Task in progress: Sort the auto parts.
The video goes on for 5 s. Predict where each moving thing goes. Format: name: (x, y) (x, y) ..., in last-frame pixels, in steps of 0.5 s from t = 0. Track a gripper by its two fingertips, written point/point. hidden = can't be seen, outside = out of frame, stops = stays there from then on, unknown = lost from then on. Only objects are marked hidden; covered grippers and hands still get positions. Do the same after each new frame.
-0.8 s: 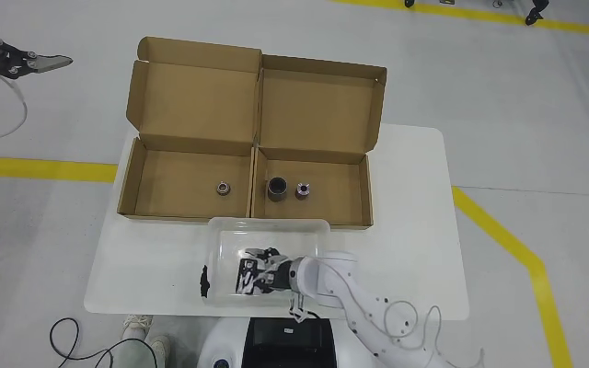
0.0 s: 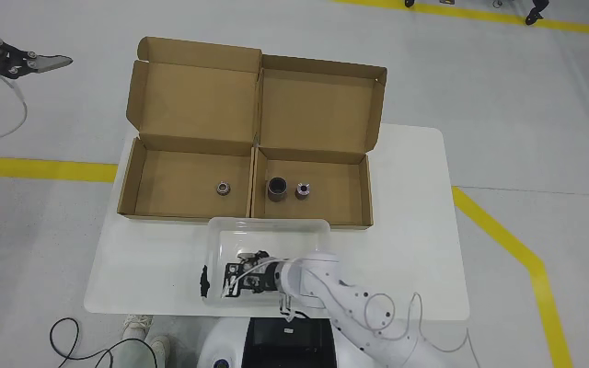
small metal gear: hidden hidden (229, 239) (225, 211) (224, 176) (222, 151) (230, 147) (241, 157) (244, 175) (232, 181) hidden
robot's right gripper: (241, 284)/(243, 261) (236, 265)/(237, 259) (226, 253)/(228, 246) (215, 223)/(218, 215) (220, 189)/(223, 178) (213, 166)/(216, 152) (219, 167)/(223, 153) (232, 168)/(236, 158) (239, 185)/(242, 178) (221, 189)/(224, 183) (216, 185)/(218, 180)

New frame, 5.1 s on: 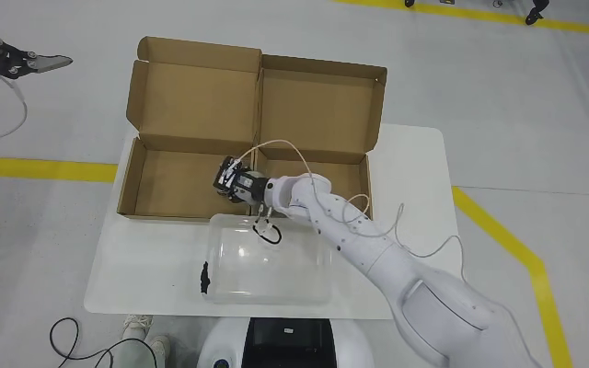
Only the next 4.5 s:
robot's right gripper: (216, 184)/(219, 179) (215, 184)/(222, 168) (200, 182)/(211, 157) (187, 192)/(197, 160) (217, 221)/(241, 159) (259, 220)/(293, 162) (304, 225)/(354, 175) (350, 242)/(416, 205) (365, 250)/(436, 221) (364, 250)/(436, 221)

